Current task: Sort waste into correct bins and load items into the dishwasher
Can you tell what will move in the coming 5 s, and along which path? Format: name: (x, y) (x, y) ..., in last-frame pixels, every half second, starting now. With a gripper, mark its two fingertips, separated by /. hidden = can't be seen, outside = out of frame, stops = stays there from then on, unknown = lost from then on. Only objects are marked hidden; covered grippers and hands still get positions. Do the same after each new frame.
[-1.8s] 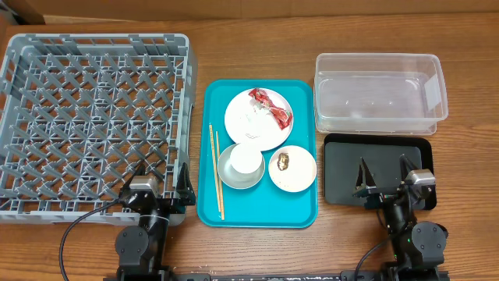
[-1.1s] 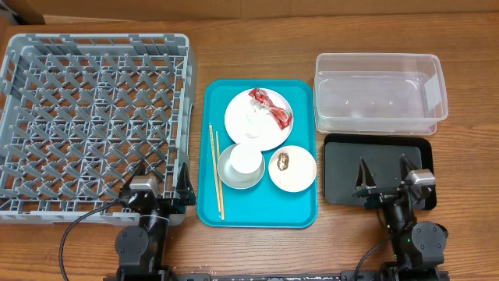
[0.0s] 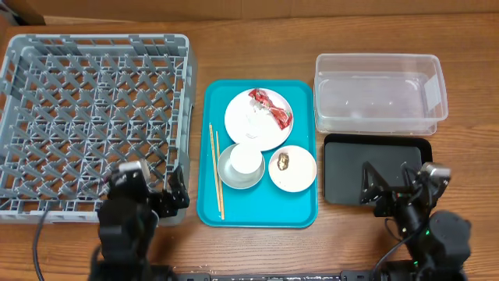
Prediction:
red wrapper: (271, 108) (271, 108) (271, 108) (270, 107) (270, 106) (273, 98) (364, 65) (382, 66) (372, 77) (362, 89) (354, 98)
crumpled white napkin: (253, 121) (253, 121) (253, 121) (254, 121) (254, 119) (261, 107) (330, 80) (354, 82) (346, 87) (338, 92) (332, 96)
robot's left gripper: (139, 175)/(180, 169) (151, 182)/(190, 172) (134, 189)/(173, 172) (124, 189)/(162, 169) stops
robot's right gripper: (365, 163)/(402, 165) (350, 139)/(387, 144) (325, 131)/(362, 129) (257, 99)/(287, 85) (255, 112)/(273, 103) (272, 92)/(273, 92) (369, 61)/(369, 61) (383, 60)/(389, 61) (355, 79)/(389, 84) (301, 147)/(329, 141) (263, 186)/(281, 176)

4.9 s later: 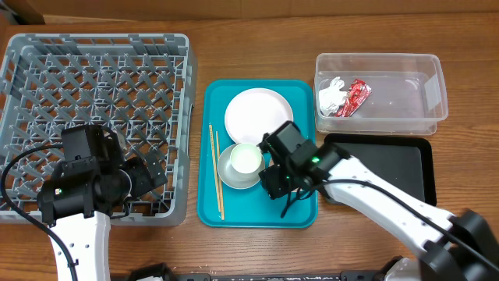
pink bowl: (292, 169) (304, 164) (315, 159) (336, 156) (362, 153) (368, 152) (369, 148) (353, 133) (284, 121) (265, 121) (263, 123)
robot's right gripper: (264, 185)/(284, 174) (272, 185)/(273, 184) (281, 171)/(281, 171) (331, 150)/(331, 150) (371, 141)/(371, 141) (379, 139)/(379, 139) (378, 137)/(378, 138) (356, 137)/(356, 137) (260, 123)/(260, 123) (249, 138)/(262, 129) (255, 149)/(270, 143)

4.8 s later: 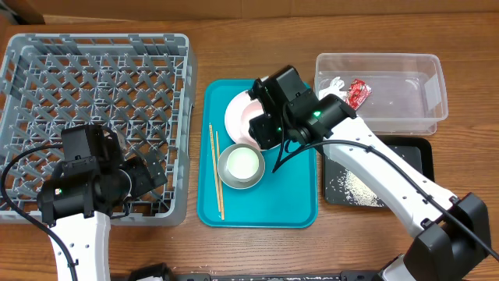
white cup: (242, 164) (243, 164) (247, 165) (251, 151) (255, 137) (256, 132) (256, 132) (256, 129) (192, 134) (106, 154) (110, 170)
robot's left gripper: (124, 189)/(162, 169) (124, 189)/(162, 170) (124, 189)/(162, 170) (124, 190)/(162, 170) (182, 145)/(215, 144) (241, 132)/(266, 153) (246, 130)/(269, 153) (252, 129)/(268, 148) (193, 133)/(218, 137) (88, 176)/(112, 160) (101, 156)/(136, 133)
robot's right gripper: (252, 133)/(268, 126) (257, 161)/(269, 158) (259, 167)/(265, 166) (262, 162)/(262, 161) (283, 127)/(283, 127) (269, 137)/(269, 137) (270, 138)/(270, 138) (271, 138)/(271, 138) (296, 129)/(314, 136) (355, 136)/(378, 143) (358, 140)/(387, 149)

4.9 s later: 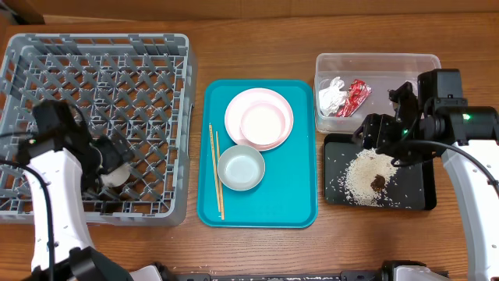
pink bowl: (263, 123) (263, 123) (263, 123) (263, 123) (263, 123) (263, 123) (263, 123) (263, 123) (263, 123) (240, 105) (182, 60)
grey bowl: (241, 167) (241, 167) (241, 167) hidden (141, 89) (117, 98) (111, 122) stops
robot's left gripper: (96, 179)/(130, 154) (218, 141)/(257, 149) (259, 177)/(259, 177) (225, 112)/(225, 112) (144, 86)/(144, 86) (118, 98)/(119, 96) (98, 110)/(105, 94) (214, 95)/(247, 102) (265, 133)/(276, 139) (271, 114)/(271, 114) (194, 51)/(194, 51)
robot's right gripper: (354, 139)/(382, 147) (375, 135)/(411, 152) stops

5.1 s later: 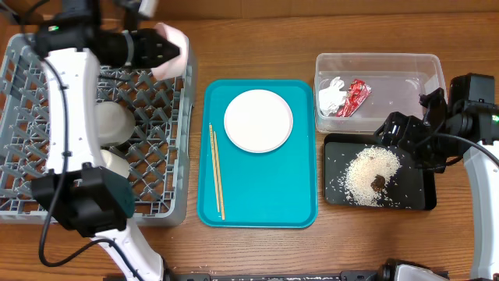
pink bowl: (170, 52) (148, 70) (140, 88) (135, 96) stops
wooden chopstick: (220, 175) (220, 175) (220, 175) (220, 175) (220, 175) (220, 175) (220, 175) (220, 175) (222, 175) (226, 174) (230, 173)
robot's left gripper: (177, 49)/(177, 49) (149, 65)/(149, 65) (121, 93)/(124, 73) (160, 75)/(192, 72) (204, 140)/(248, 139) (193, 162)/(237, 155) (224, 178)/(258, 174) (220, 181)/(250, 176) (217, 181)/(248, 176) (217, 182)/(250, 177) (225, 181)/(239, 179)

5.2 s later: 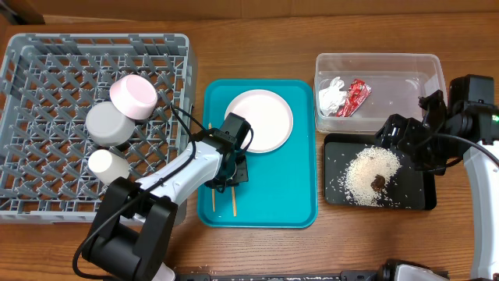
wooden chopstick: (232, 173) (217, 162) (163, 122) (166, 118) (169, 115) (170, 114) (170, 114) (170, 114) (170, 114) hidden hidden
wooden chopstick: (211, 167) (211, 167) (211, 167) (211, 167) (211, 167) (212, 167) (214, 167) (212, 151) (165, 118) (166, 128) (168, 134)
robot's left gripper: (232, 181)/(232, 181) (217, 168)/(217, 168) (164, 127)/(164, 127) (158, 134)/(186, 132) (204, 160)/(231, 157) (204, 176)/(227, 174) (213, 175)/(214, 175) (211, 154)/(211, 154) (164, 122)/(164, 122) (158, 119)/(179, 117) (229, 115)/(258, 123)

